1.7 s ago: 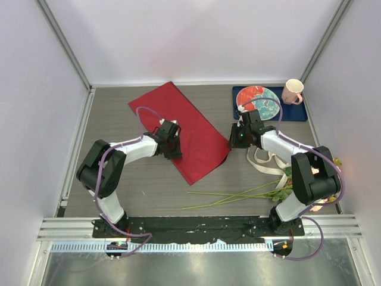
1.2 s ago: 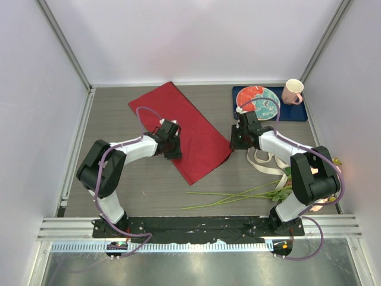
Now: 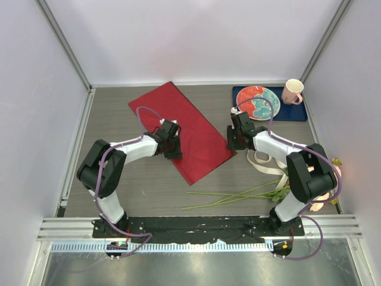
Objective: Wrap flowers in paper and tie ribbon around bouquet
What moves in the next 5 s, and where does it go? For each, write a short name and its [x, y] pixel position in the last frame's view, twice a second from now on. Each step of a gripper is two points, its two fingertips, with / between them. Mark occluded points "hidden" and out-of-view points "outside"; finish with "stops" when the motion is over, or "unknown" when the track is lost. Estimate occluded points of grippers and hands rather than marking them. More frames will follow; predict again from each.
red wrapping paper: [181, 132] [181, 132] [181, 135] [181, 137] [181, 140] [171, 144] [161, 148] [158, 150] [159, 149] [161, 147] [163, 146]
robot's left gripper: [181, 158]/[181, 158] [182, 158]/[182, 158] [185, 154]/[185, 154] [168, 144]/[180, 141] [114, 146]/[133, 139] [98, 136]/[124, 127] [103, 141]/[127, 133] [160, 162]/[164, 162] [167, 166]/[168, 165] [176, 158]/[180, 157] [155, 147]/[162, 143]
robot's right gripper: [228, 147]/[233, 147] [229, 150]/[234, 151] [230, 142]/[230, 142] [203, 149]/[203, 149] [154, 179]/[154, 179] [133, 198]/[133, 198] [152, 193]/[162, 183] [215, 166]/[230, 166] [211, 161]/[225, 160] [216, 142]/[231, 142] [197, 149]/[209, 147]

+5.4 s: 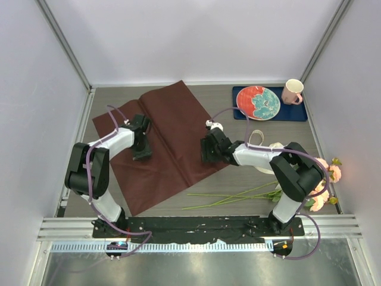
long-stemmed peach flower: [273, 197] [273, 197] [273, 197] [273, 197] [273, 197] [274, 195] [276, 190] [278, 185] [277, 176] [270, 162] [263, 148]
long-stemmed peach flower: [267, 194] [267, 194] [267, 194] [267, 194] [267, 194] [267, 193] [267, 192] [267, 190] [267, 189] [267, 186] [268, 184]
long-stemmed peach flower: [289, 178] [289, 178] [289, 178] [289, 178] [289, 178] [289, 176] [288, 170] [288, 165] [288, 160] [288, 157] [288, 155]
cream ribbon: [276, 157] [276, 157] [276, 157] [276, 157] [276, 157] [275, 157] [275, 154] [275, 152] [274, 150] [273, 149] [272, 147]
robot's left gripper: [142, 160]/[147, 159] [139, 157]/[151, 154] [223, 174]/[231, 182] [230, 188]/[232, 194] [231, 194]/[232, 197] [233, 197]/[233, 197] [243, 192]/[243, 192] [249, 192]/[249, 192] [253, 171]/[253, 171] [245, 182]/[245, 182] [233, 143]/[233, 143]
robot's right gripper: [203, 158]/[213, 156] [207, 159]/[221, 159] [251, 176]/[261, 183] [275, 159]/[285, 168] [277, 162]/[287, 171] [278, 162]/[288, 171] [297, 151]/[307, 161] [304, 149]/[314, 159] [288, 151]/[301, 162] [278, 152]/[294, 165] [293, 136]/[309, 151]

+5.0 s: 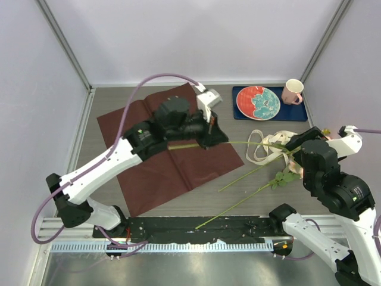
long-stemmed peach flower: [262, 147] [204, 141] [199, 139] [199, 139] [202, 136] [206, 114] [167, 98] [164, 106] [163, 110] [161, 113] [161, 113]
cream ribbon: [272, 147] [264, 141] stops
robot's left gripper: [228, 137]/[228, 137] [184, 119]/[190, 121] [199, 137]/[208, 145] [199, 140]/[203, 145] [204, 144]/[204, 144] [200, 118]/[200, 118] [169, 103]/[169, 103] [165, 106]/[165, 106] [164, 111]/[165, 111] [158, 109]/[167, 110] [179, 152]/[183, 153]
robot's right gripper: [293, 136]/[309, 150] [288, 126]/[306, 140] [275, 133]/[293, 144] [276, 135]/[293, 145] [276, 135]/[293, 146] [273, 137]/[291, 148] [267, 135]/[285, 145] [241, 137]/[259, 144] [214, 150]/[231, 151] [210, 147]/[226, 147] [213, 142]/[230, 143]

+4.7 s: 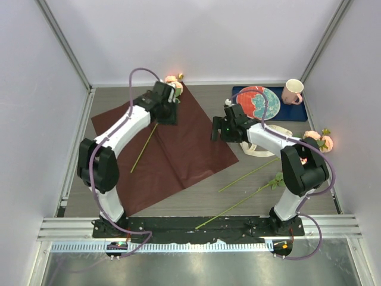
robot's left gripper: [171, 124]/[177, 124] [178, 160]/[183, 161] [172, 166]/[184, 168] [156, 117]/[171, 116] [158, 119]/[167, 120] [159, 127]/[161, 127] [160, 124]/[161, 125] [153, 111]/[165, 113] [156, 124]/[162, 124] [158, 123]/[158, 123] [160, 116]/[160, 116]
robot's right gripper: [211, 140]/[228, 141] [217, 145]/[233, 146] [220, 155]/[235, 158] [219, 152]/[235, 155] [188, 164]/[198, 161] [176, 185]/[184, 178] [175, 191]/[183, 185] [180, 174]/[190, 169] [189, 178]/[197, 176] [190, 187]/[199, 185] [193, 187]/[201, 186]

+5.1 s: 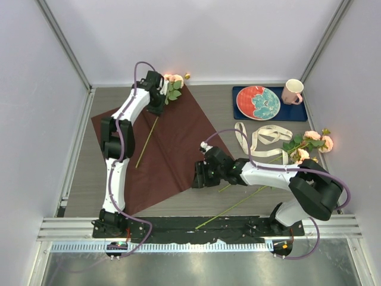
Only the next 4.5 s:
long-stemmed peach flower: [268, 184] [268, 184] [268, 184] [268, 184] [268, 184] [269, 185] [275, 156] [258, 140] [223, 116] [191, 101]
robot's left gripper: [160, 115]/[160, 115] [154, 113]/[162, 115] [177, 110]/[188, 112] [208, 177]/[217, 184] [214, 180]/[222, 188] [213, 176]/[221, 183] [226, 166]/[237, 174] [232, 154]/[242, 159] [228, 154]/[228, 154] [171, 113]/[171, 113]
robot's right gripper: [193, 187]/[201, 185] [203, 169]/[217, 170] [258, 157]/[270, 168] [263, 161]/[273, 170] [276, 164]/[289, 179] [276, 182]/[277, 183] [289, 157]/[289, 157] [249, 134]/[249, 134] [241, 129]/[252, 135] [244, 135]/[257, 140]

